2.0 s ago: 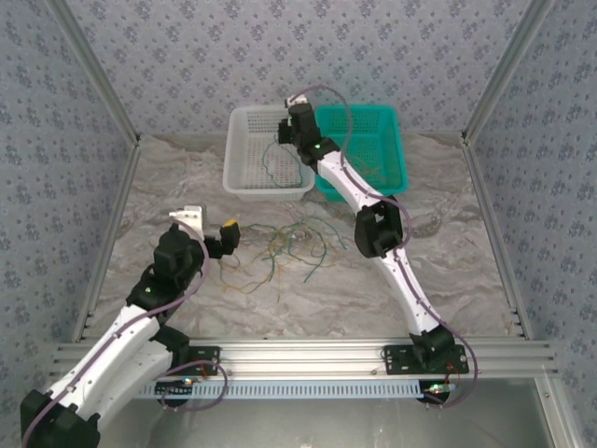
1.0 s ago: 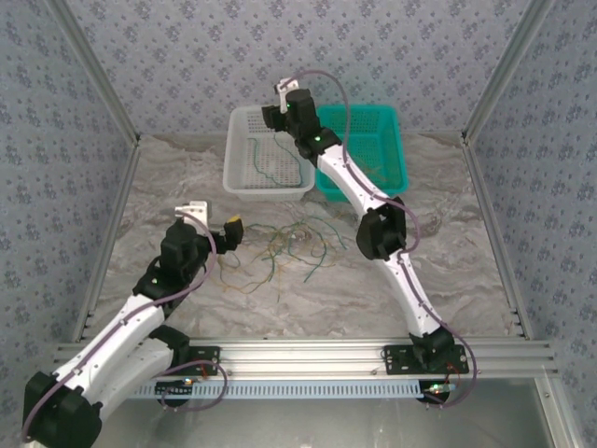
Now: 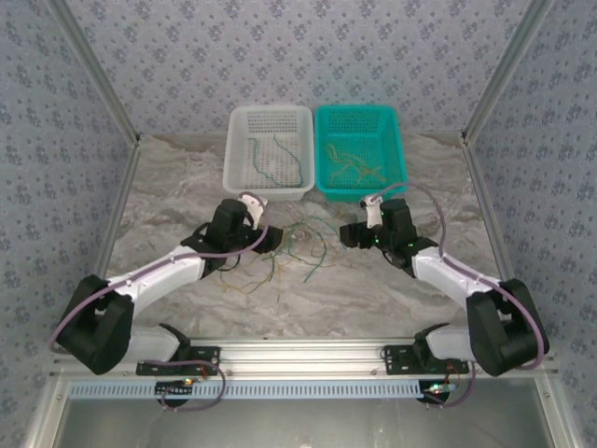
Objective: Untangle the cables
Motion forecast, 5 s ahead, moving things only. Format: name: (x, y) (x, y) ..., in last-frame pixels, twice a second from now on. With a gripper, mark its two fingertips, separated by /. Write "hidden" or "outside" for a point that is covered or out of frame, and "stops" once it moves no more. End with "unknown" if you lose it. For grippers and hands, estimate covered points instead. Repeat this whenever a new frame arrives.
green cable: (308, 233) (308, 233) (304, 232) (297, 220) (288, 202) (280, 191) (272, 186) (265, 182) stops
green cable: (307, 247) (307, 247) (306, 247) (300, 246) (291, 244) (286, 243) (283, 243) stops
green cable: (258, 255) (258, 255) (258, 255) (257, 253) (255, 251) (252, 249) (250, 248) stops
yellow cable: (287, 246) (287, 246) (287, 245) (286, 237) (283, 224) (280, 216) (278, 211) (276, 206) (273, 201) stops
yellow cable: (278, 250) (278, 250) (278, 250) (276, 249) (273, 247) (270, 246) stops
robot's left gripper: (260, 223)/(279, 230) (260, 216)/(280, 224) (251, 215)/(272, 222) (252, 214)/(273, 221) (267, 204)/(284, 214) (283, 205)/(299, 218) (292, 201)/(308, 215) (299, 207)/(299, 207) (277, 209)/(278, 209) (278, 213)/(279, 213) (280, 217)/(281, 218)
robot's right gripper: (342, 229)/(361, 224) (331, 236)/(348, 232) (331, 234)/(334, 233) (320, 213)/(320, 213) (312, 196)/(312, 197) (307, 197)/(307, 197) (297, 193)/(297, 193) (295, 191)/(296, 191) (302, 187)/(316, 190) (313, 193)/(339, 186) (293, 202)/(308, 187)

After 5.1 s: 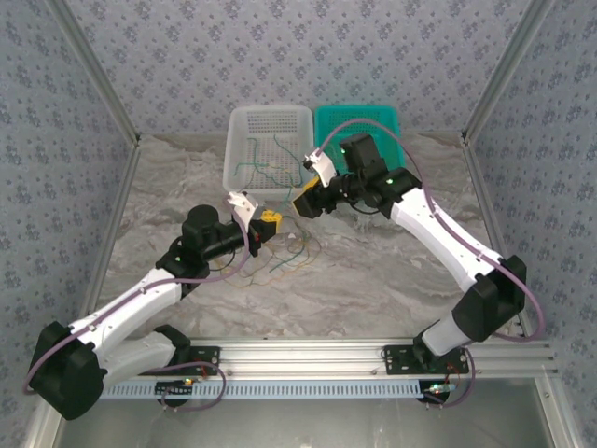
green cable: (264, 179) (275, 176) (253, 163) (219, 148) (220, 143) (227, 132) (234, 126) (255, 138) (271, 143) (273, 124) (267, 139)
green cable: (248, 246) (245, 243) (240, 241) (235, 238) stops
yellow cable: (272, 199) (276, 193) (288, 165) (302, 128) (328, 107) (364, 83) (379, 86) (411, 87) (402, 121) (345, 148) (340, 157)
robot's left gripper: (280, 217)/(281, 218) (259, 204)/(260, 205) (223, 187)/(224, 187) (188, 181)/(189, 181) (190, 171)/(191, 171) (200, 170)/(201, 169) (215, 150)/(216, 150) (238, 159)/(239, 159) (243, 166)/(244, 166) (252, 139)/(253, 139) (244, 156)/(245, 156)
robot's right gripper: (293, 204)/(305, 191) (308, 187)/(308, 186) (348, 156)/(349, 156) (416, 129)/(416, 129) (450, 80)/(450, 80) outside (546, 0)/(547, 1) outside (484, 2)/(484, 2) (369, 108)/(369, 108) (344, 152)/(361, 150)

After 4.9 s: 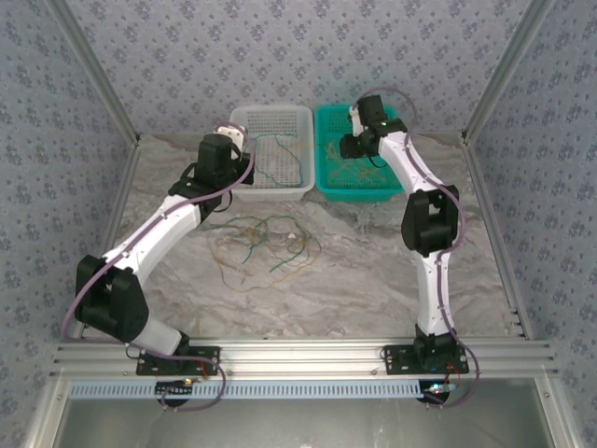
green cable: (268, 139) (261, 140) (261, 141) (261, 146) (256, 156) (254, 157) (264, 159) (271, 157) stops
yellow cable: (340, 157) (340, 157) (340, 157) (341, 153) (343, 136) (346, 119) (354, 143) (359, 148) stops
robot's left gripper: (247, 156)/(247, 156) (238, 158)/(239, 158) (238, 158)/(239, 158) (243, 166)/(244, 166) (239, 170)/(240, 170) (235, 172)/(235, 172) (245, 176)/(247, 176) (240, 171)/(257, 172) (226, 174)/(247, 174) (222, 199)/(243, 198) (225, 235)/(245, 233)
robot's right gripper: (346, 150)/(359, 148) (334, 140)/(357, 131) (329, 153)/(346, 143) (329, 154)/(330, 154) (342, 128)/(343, 127) (360, 92)/(360, 92) (369, 120)/(370, 120) (375, 130)/(375, 130) (370, 143)/(370, 143) (346, 142)/(368, 141) (311, 196)/(332, 189)

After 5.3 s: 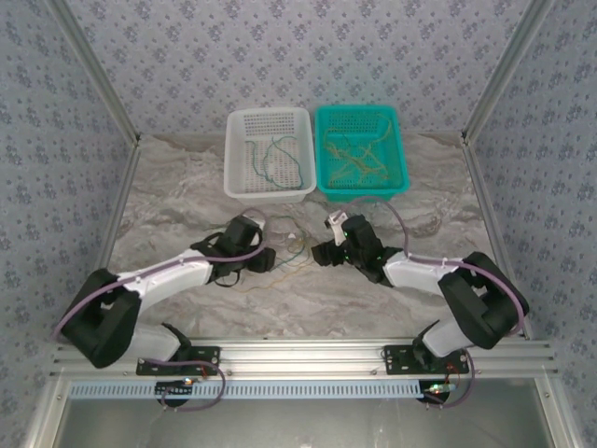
green cable: (281, 241) (281, 240) (281, 226) (276, 199) (261, 179) (265, 182) (270, 194) (274, 195) (278, 193) (283, 191) (286, 185)
green cable: (234, 238) (235, 238) (242, 237) (252, 236) (258, 235) (282, 234) (287, 239) (287, 238) (288, 236) (288, 234) (303, 238)
yellow cable: (258, 240) (260, 239) (266, 232) (271, 212) (265, 189) (272, 188) (278, 201) (282, 203) (287, 201) (291, 199) (297, 196)
yellow cable: (267, 262) (267, 262) (269, 262) (274, 260) (280, 253) (283, 255) (284, 256) (284, 256) (284, 256) (284, 256) (293, 257)
robot's left gripper: (251, 252)/(270, 256) (285, 258)/(296, 263) (290, 252)/(290, 252) (278, 224)/(278, 224) (262, 190)/(263, 190) (267, 183)/(267, 183) (271, 217)/(272, 218) (280, 227)/(280, 227) (280, 225)/(285, 233) (218, 201)/(244, 214) (214, 197)/(238, 206)
robot's right gripper: (315, 246)/(334, 237) (321, 230)/(341, 222) (324, 222)/(346, 215) (333, 209)/(356, 201) (334, 207)/(357, 196) (334, 203)/(358, 190) (319, 203)/(335, 183) (295, 167)/(310, 168) (281, 187)/(281, 187) (290, 174)/(290, 174) (307, 154)/(308, 154)

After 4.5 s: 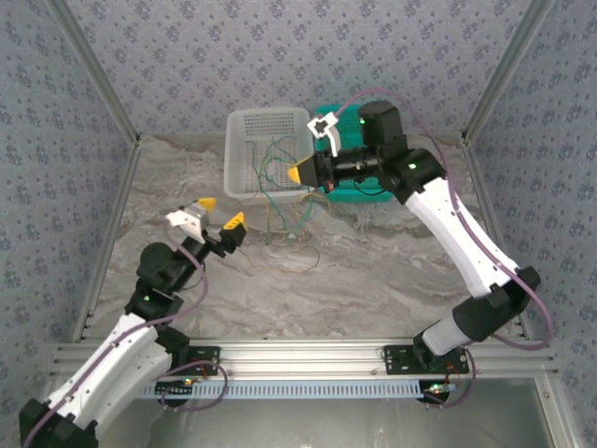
green cable: (283, 191) (286, 185) (290, 179) (291, 189) (292, 191) (294, 191) (295, 188) (290, 185) (284, 178) (279, 177) (276, 175)
green cable: (288, 234) (303, 238) (317, 243) stops
yellow cable: (291, 199) (297, 196) (303, 193) (305, 202) (306, 204) (308, 205) (309, 202) (307, 201) (301, 200) (300, 199) (316, 193)
yellow cable: (284, 256) (293, 257) (302, 258) stops
robot's left gripper: (217, 201)/(243, 213) (214, 197)/(238, 206) (224, 198)/(247, 211) (235, 188)/(255, 204) (249, 195)/(262, 205) (239, 190)/(258, 202) (271, 200)/(284, 215) (304, 209)/(308, 217) (298, 207)/(299, 207) (294, 204)/(295, 204) (292, 199)/(292, 200)
robot's right gripper: (290, 174)/(290, 173) (308, 154)/(308, 153) (306, 162)/(306, 161) (304, 177)/(304, 176) (304, 181)/(304, 180) (310, 178)/(310, 177) (310, 171)/(311, 171) (308, 170)/(308, 170) (303, 179)/(316, 167) (298, 218)/(310, 206) (290, 218)/(291, 217)

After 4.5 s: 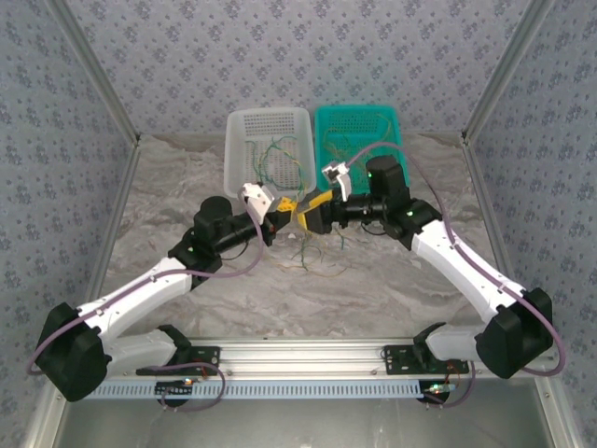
green cable: (279, 177) (276, 175) (274, 173) (270, 171) (260, 171) (236, 170) (157, 155) (193, 131) (241, 133) (267, 135) (286, 148)
yellow cable: (300, 199) (316, 193) (331, 188) (348, 182) (370, 170) (396, 161) (408, 182) (400, 197) (396, 195) stops
robot's left gripper: (294, 204)/(295, 204) (292, 199)/(292, 200) (272, 194)/(273, 194) (264, 199)/(265, 200) (239, 191)/(240, 191) (189, 187)/(190, 187) (176, 188)/(177, 188) (215, 160)/(216, 160) (253, 158)/(254, 158) (277, 162)/(277, 162) (286, 172)/(286, 172)
robot's right gripper: (298, 217)/(310, 205) (290, 218)/(291, 217) (311, 199)/(311, 199) (379, 157)/(380, 157) (418, 150)/(418, 150) (444, 148)/(444, 148) (446, 145)/(446, 145) (431, 143)/(431, 143) (425, 128)/(426, 128) stops

